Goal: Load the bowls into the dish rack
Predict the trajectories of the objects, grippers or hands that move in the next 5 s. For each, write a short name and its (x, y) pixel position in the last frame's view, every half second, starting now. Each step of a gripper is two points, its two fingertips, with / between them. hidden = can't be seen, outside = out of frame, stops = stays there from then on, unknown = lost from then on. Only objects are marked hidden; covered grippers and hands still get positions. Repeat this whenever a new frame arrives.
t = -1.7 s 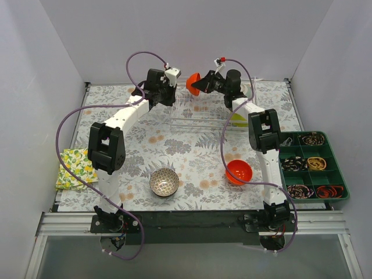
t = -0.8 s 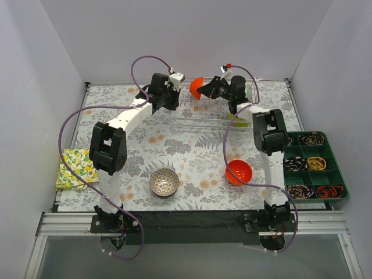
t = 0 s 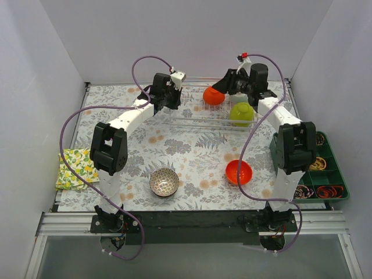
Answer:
orange bowl: (239, 172) (238, 173) (238, 173) (239, 173) (225, 142) (211, 107) (204, 87) (200, 83) (199, 90) (201, 88) (206, 88)
robot's left gripper: (180, 103)/(181, 103) (163, 86)/(177, 92) (145, 100)/(161, 107) (136, 101)/(152, 107) (142, 93)/(157, 100) (170, 89)/(179, 94) (180, 90)/(180, 90) (187, 92)/(187, 92) (188, 90)/(188, 90) (191, 94)/(191, 94) (197, 86)/(197, 86)
robot's right gripper: (213, 86)/(218, 85) (237, 151)/(239, 141) (249, 188)/(244, 178) (245, 188)/(243, 186) (234, 151)/(234, 151) (207, 101)/(207, 101) (205, 80)/(205, 80) (201, 84)/(201, 84) (200, 88)/(200, 88) (202, 87)/(204, 87) (217, 78)/(220, 79)

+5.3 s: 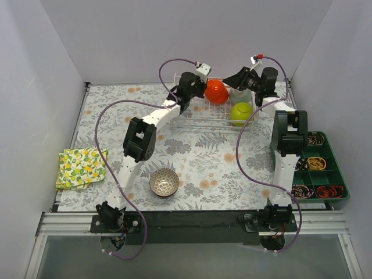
white and brown patterned bowl: (164, 181) (164, 181) (164, 181) (164, 181) (164, 181) (164, 181) (164, 181) (163, 181) (183, 132) (198, 95) (197, 98)
robot's left gripper: (207, 87)/(207, 87) (203, 85)/(207, 87) (152, 58)/(173, 67) (113, 130)/(133, 132) (99, 134)/(122, 136) (98, 136)/(121, 138) (97, 136)/(119, 136) (93, 135)/(116, 134) (108, 114)/(119, 115) (144, 95)/(144, 95) (170, 88)/(170, 88)
robot's right gripper: (223, 80)/(226, 81) (223, 81)/(226, 81) (215, 91)/(220, 86) (184, 186)/(179, 174) (179, 198)/(173, 189) (173, 194)/(171, 192) (173, 195)/(172, 192) (172, 192)/(172, 192) (165, 145)/(165, 145) (204, 90)/(204, 90) (199, 89)/(199, 89)

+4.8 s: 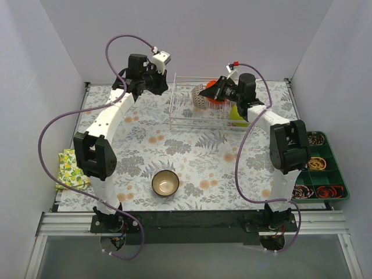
white and brown patterned bowl: (199, 96) (195, 100) (193, 106) (195, 108) (206, 110) (217, 111) stops
dark bowl with tan interior: (165, 183) (165, 183) (165, 183) (165, 183) (165, 183) (165, 183) (165, 183) (165, 183) (165, 183) (161, 166) (200, 97)
robot's left gripper: (167, 87)/(167, 87) (181, 91)/(181, 91) (185, 91)/(185, 91) (188, 90)/(188, 90) (188, 95)/(188, 95) (168, 82)/(181, 90) (105, 116)/(127, 122) (92, 139)/(116, 143) (93, 140)/(117, 143) (97, 132)/(120, 136) (146, 77)/(146, 77)
robot's right gripper: (200, 92)/(200, 92) (197, 94)/(197, 94) (194, 101)/(194, 101) (201, 104)/(202, 105) (216, 105)/(219, 107) (212, 102)/(218, 102) (176, 171)/(176, 159) (176, 196)/(170, 186) (174, 197)/(170, 192) (165, 182)/(165, 182) (202, 93)/(202, 93)

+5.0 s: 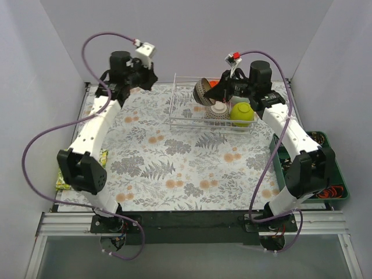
dark bowl with tan interior: (203, 92) (200, 98) (199, 104) (200, 107) (203, 106) (214, 109) (214, 108) (214, 109) (214, 109) (215, 108) (217, 108)
robot's left gripper: (158, 78)/(158, 78) (180, 88)/(180, 88) (187, 99)/(187, 99) (190, 110)/(190, 110) (197, 103)/(197, 103) (208, 102)/(208, 102) (214, 99)/(214, 99) (211, 100)/(211, 100) (206, 103)/(206, 103) (213, 101)/(213, 101) (224, 103)/(224, 103)
robot's right gripper: (203, 94)/(204, 94) (203, 97)/(203, 97) (203, 100)/(203, 100) (204, 103)/(204, 103) (217, 97)/(218, 98) (231, 94)/(233, 95) (225, 97)/(229, 97) (227, 100)/(231, 99) (229, 102)/(233, 101) (234, 104)/(239, 104) (239, 103)/(244, 102)

